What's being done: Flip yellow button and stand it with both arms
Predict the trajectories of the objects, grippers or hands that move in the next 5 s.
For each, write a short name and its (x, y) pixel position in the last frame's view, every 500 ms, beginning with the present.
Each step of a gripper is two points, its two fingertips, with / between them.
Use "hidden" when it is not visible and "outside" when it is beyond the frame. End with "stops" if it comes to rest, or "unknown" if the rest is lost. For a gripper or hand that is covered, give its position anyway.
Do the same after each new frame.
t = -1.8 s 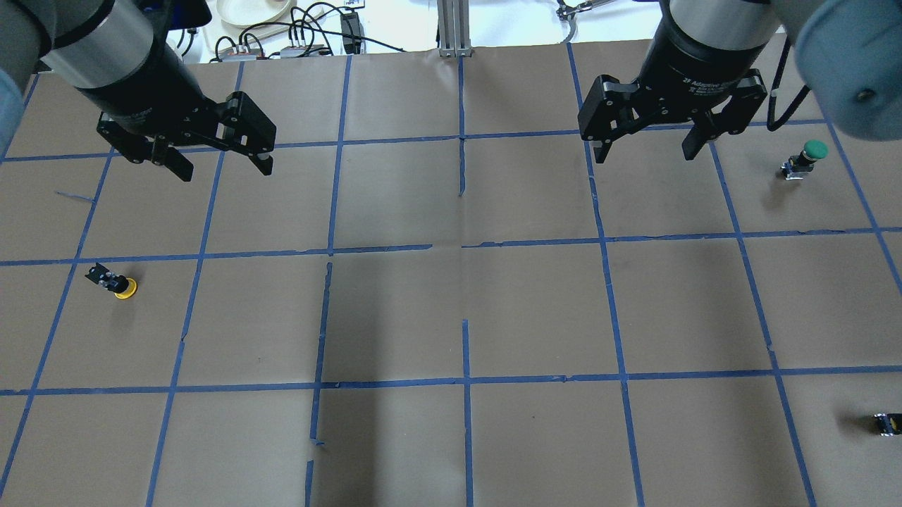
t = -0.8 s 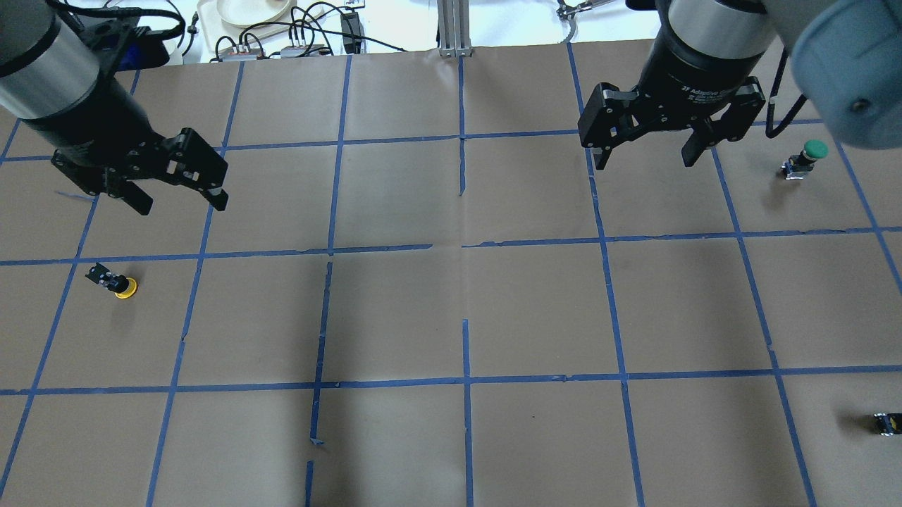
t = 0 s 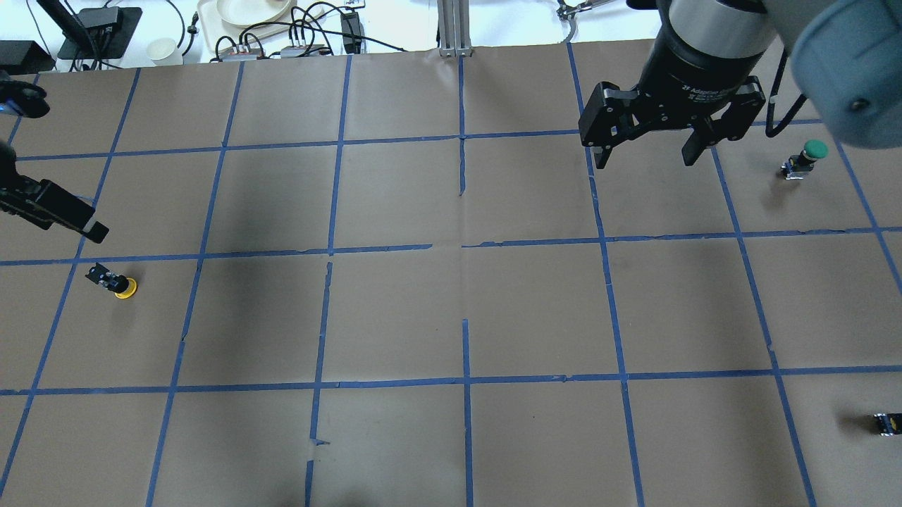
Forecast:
yellow push button: (113, 282) (113, 282) (113, 282) (113, 282) (113, 282) (113, 282) (114, 280) (134, 264) (209, 239) (281, 201) (350, 154)
robot's left gripper: (53, 224)/(103, 236) (37, 238)/(80, 259) (48, 258)/(84, 281) (70, 262)/(103, 287) (88, 257)/(119, 283) (91, 264)/(123, 287) (100, 273)/(116, 285) (106, 259)/(122, 269) (183, 239)/(200, 244) (270, 209)/(285, 207) (347, 164)/(357, 150)
robot's right gripper: (602, 162)/(683, 160) (602, 162)/(683, 160) (601, 162)/(683, 159) (602, 162)/(683, 159) (602, 162)/(683, 159) (602, 162)/(683, 159) (602, 162)/(683, 159) (602, 161)/(683, 158) (608, 153)/(689, 151) (649, 127)/(732, 136) (708, 99)/(778, 137)

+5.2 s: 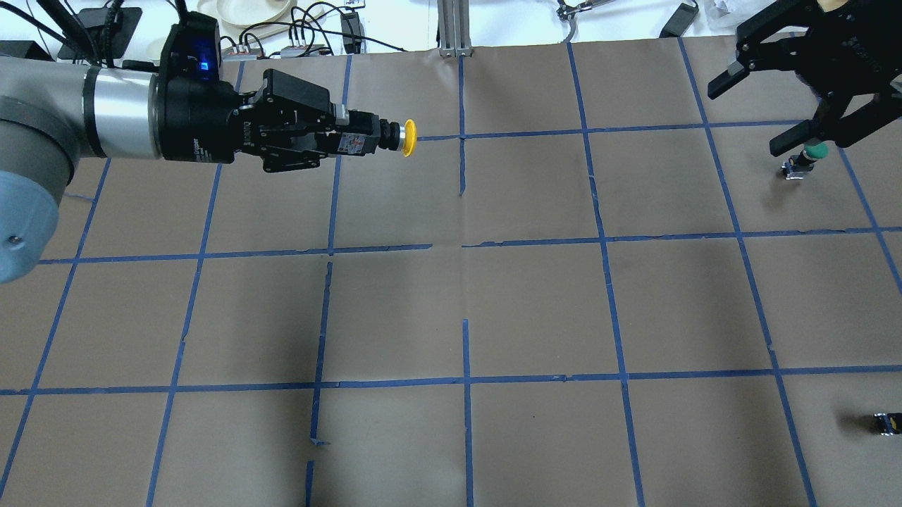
yellow push button: (375, 137) (411, 117) (447, 98) (459, 84) (459, 80) (459, 79) (460, 80) (461, 80) (461, 80) (461, 79) (463, 73)
robot's left gripper: (368, 145)/(375, 125) (419, 115)/(421, 81) (448, 108)/(450, 68) (454, 102)/(455, 60) (456, 98)/(455, 55) (456, 98)/(456, 55) (456, 99)/(456, 56) (456, 99)/(456, 56) (456, 99)/(456, 56) (456, 99)/(456, 55) (445, 122)/(443, 30)
robot's right gripper: (710, 95)/(769, 146) (671, 42)/(700, 129) outside/(636, 97) (571, 6)/(583, 110) (523, 21)/(535, 128) (491, 28)/(507, 136) (485, 33)/(499, 127) (479, 59)/(487, 107) stops

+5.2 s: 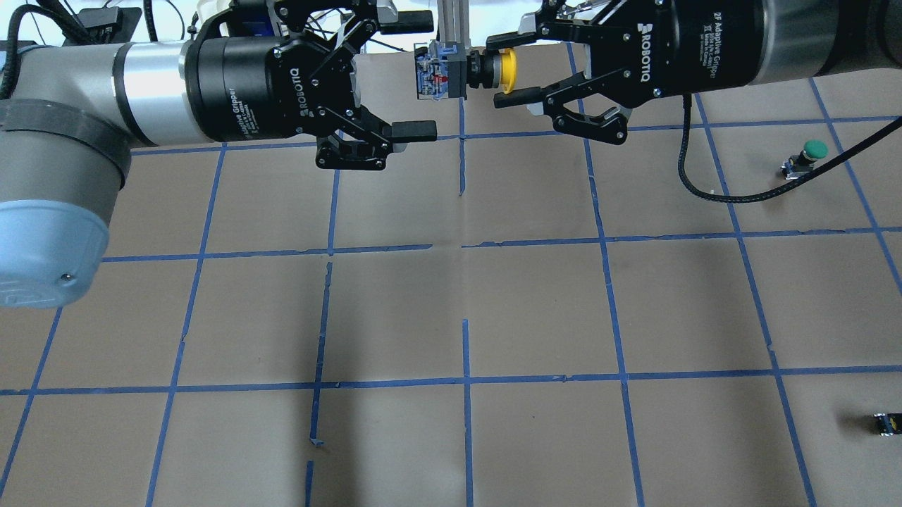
yellow push button: (464, 70) (526, 132) (589, 193) (661, 253) (759, 283) (822, 272) (844, 265) (849, 263) (855, 261) (856, 269) (861, 270)
robot's left gripper: (441, 125)/(439, 26) (428, 143)/(439, 57) (390, 164)/(419, 101) (320, 178)/(366, 133) (258, 194)/(314, 164) (214, 194)/(278, 177) (201, 188)/(270, 179) (203, 176)/(275, 171) (200, 172)/(272, 167) (200, 178)/(273, 174) (197, 178)/(271, 174)
robot's right gripper: (483, 50)/(490, 99) (495, 64)/(506, 107) (551, 153)/(571, 172) (672, 243)/(682, 238) (778, 282)/(778, 264) (840, 269)/(830, 246) (878, 261)/(859, 239) (884, 254)/(859, 238) (878, 256)/(853, 244) (878, 266)/(853, 254) (884, 266)/(860, 255)

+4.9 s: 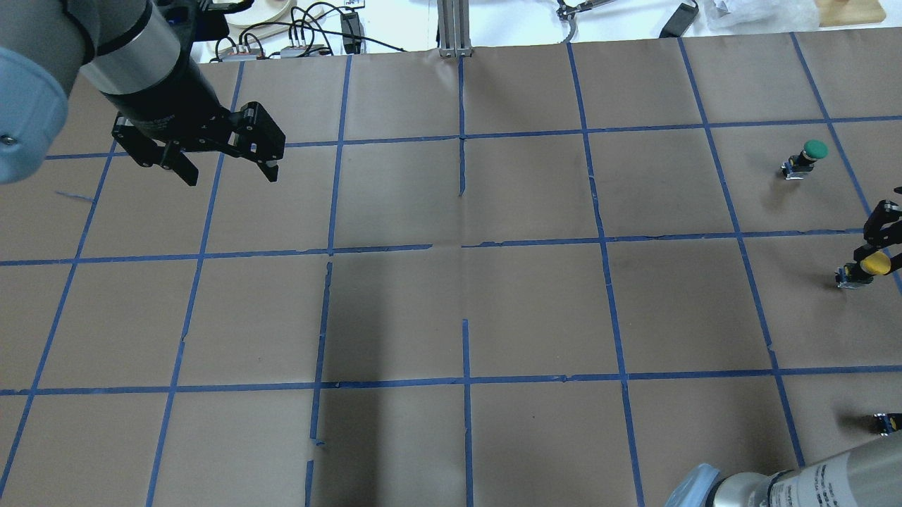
robot's right gripper: (884, 266)/(860, 255) (879, 265)/(856, 254) (871, 267)/(848, 255) (899, 263)/(848, 235) outside/(900, 171) outside (890, 138)/(827, 86) (760, 140)/(730, 82) (695, 128)/(709, 71) (629, 129)/(680, 86) (609, 118)/(686, 102)

